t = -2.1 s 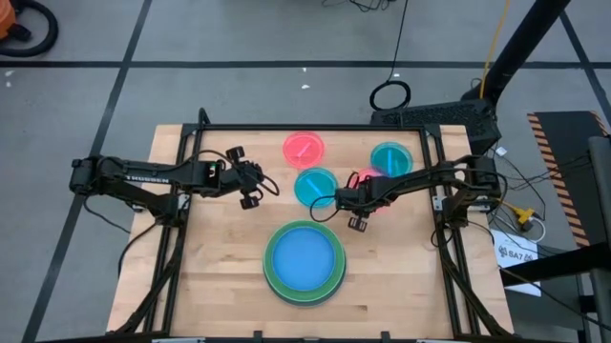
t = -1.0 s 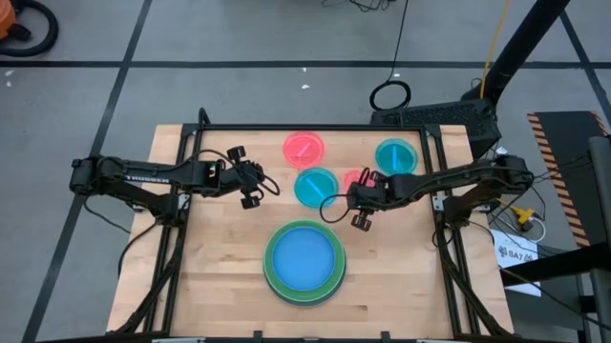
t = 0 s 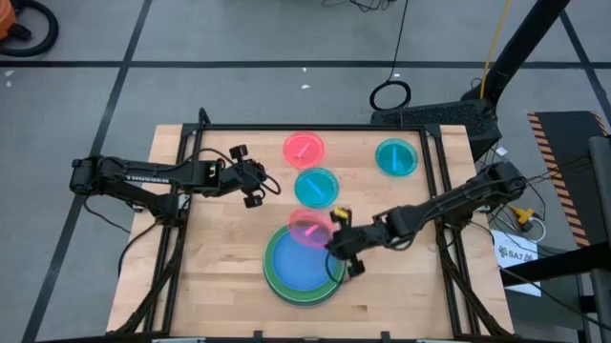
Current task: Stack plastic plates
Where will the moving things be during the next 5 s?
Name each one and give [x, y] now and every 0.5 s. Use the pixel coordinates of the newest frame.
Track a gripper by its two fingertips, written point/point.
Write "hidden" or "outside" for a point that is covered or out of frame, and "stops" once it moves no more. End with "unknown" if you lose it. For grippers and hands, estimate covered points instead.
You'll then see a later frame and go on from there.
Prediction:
translucent pink plate: [310, 229] [304, 251] [303, 255] stops
robot's left gripper: [263, 167]/[265, 174] [263, 166]/[265, 174] [264, 166]/[266, 174] [265, 166]/[267, 173] [268, 164]/[271, 172] [281, 157]/[284, 165] [277, 144]/[281, 148] [281, 132]/[285, 135] [280, 135]/[286, 138] [281, 134]/[289, 139] [283, 140]/[291, 145]
robot's right gripper: [325, 246]/[325, 246] [324, 268]/[324, 268] [323, 264]/[322, 263] [324, 264]/[321, 261] [339, 220]/[339, 218] [346, 173]/[346, 173] [348, 143]/[348, 143] [353, 134]/[353, 134] stops

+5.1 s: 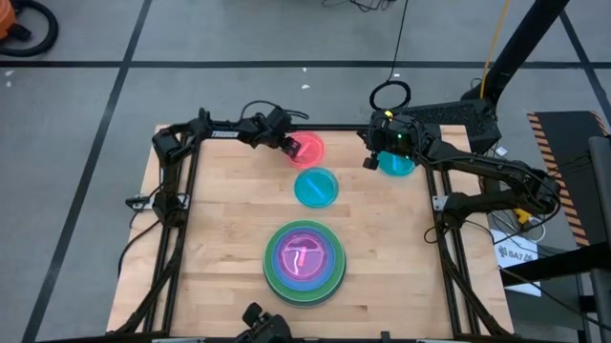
translucent pink plate: [304, 150] [304, 150] [305, 151] [305, 151] [305, 151] [303, 150] [296, 150] [283, 151] [279, 152] stops
robot's left gripper: [283, 140]/[291, 145] [284, 140]/[291, 145] [283, 140]/[291, 145] [285, 141]/[289, 143] [284, 140]/[288, 142] [286, 141]/[286, 141] [283, 135]/[283, 135] [267, 135]/[267, 135] [265, 135]/[265, 135] stops

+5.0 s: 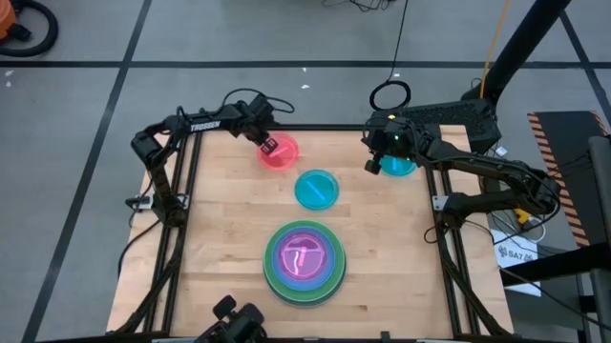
robot's left gripper: [261, 136]/[263, 138] [260, 140]/[263, 142] [260, 146]/[262, 148] [260, 148]/[262, 150] [253, 146]/[255, 148] [253, 151]/[256, 153] [251, 148]/[252, 149] [254, 145]/[259, 149] [253, 136]/[261, 141] [258, 131]/[265, 136] [256, 137]/[264, 142]

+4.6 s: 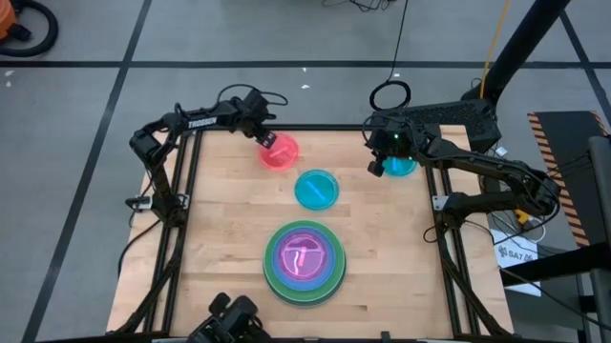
translucent pink plate: [278, 152] [278, 152] [278, 152] [278, 152] [278, 152] [277, 152] [276, 150] [274, 145] [276, 155] [284, 189] [292, 223]
robot's left gripper: [257, 132]/[265, 137] [258, 137]/[265, 143] [259, 137]/[266, 143] [260, 138]/[266, 145] [260, 139]/[266, 144] [262, 141]/[264, 143] [263, 142]/[263, 142] [261, 134]/[261, 134] [259, 126]/[259, 126] [272, 143]/[272, 143] [285, 202]/[285, 202]

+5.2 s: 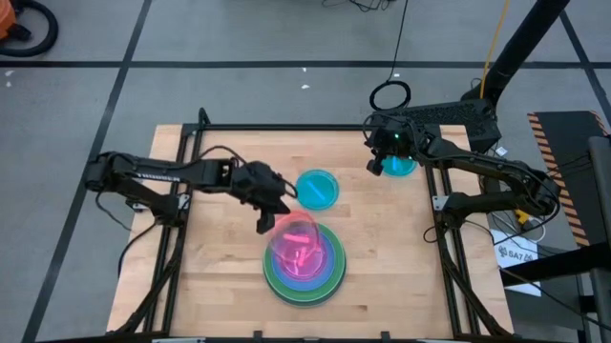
translucent pink plate: [295, 236] [298, 241] [301, 246] [303, 255] stops
robot's left gripper: [289, 211]/[289, 211] [295, 218]/[295, 218] [296, 219]/[297, 220] [292, 210]/[292, 214] [282, 177]/[282, 181] [264, 133]/[265, 137] [254, 124]/[256, 128] stops
robot's right gripper: [364, 143]/[364, 143] [365, 144]/[365, 144] [365, 145]/[365, 145] [365, 145]/[366, 145] [352, 155]/[352, 155] [326, 173]/[327, 172] [344, 184]/[344, 184] [334, 189]/[342, 188] [329, 189]/[337, 189] [329, 187]/[337, 186] [331, 181]/[339, 179]

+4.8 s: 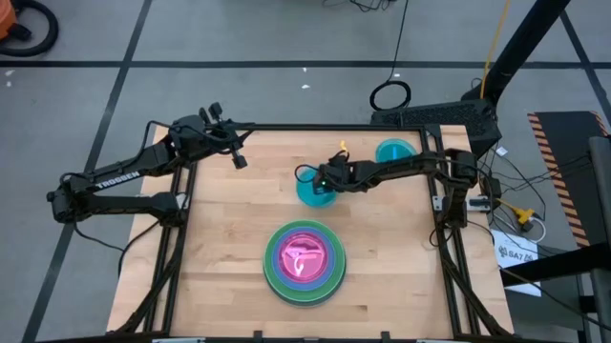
robot's left gripper: [255, 123]/[256, 127] [255, 123]/[256, 127] [255, 123]/[256, 127] [255, 123]/[256, 127] [255, 123]/[256, 127] [255, 123]/[256, 127] [255, 123]/[256, 127] [264, 150]/[264, 154] [282, 170]/[281, 174] [295, 177]/[294, 180] [295, 175]/[294, 179]
robot's right gripper: [326, 182]/[334, 180] [336, 182]/[344, 181] [332, 185]/[338, 184] [331, 182]/[332, 182] [330, 181]/[331, 181] [331, 173]/[331, 173] [330, 171]/[331, 171] [343, 188]/[343, 188] [337, 180]/[340, 180] [331, 180]/[338, 178] [329, 180]/[336, 179]

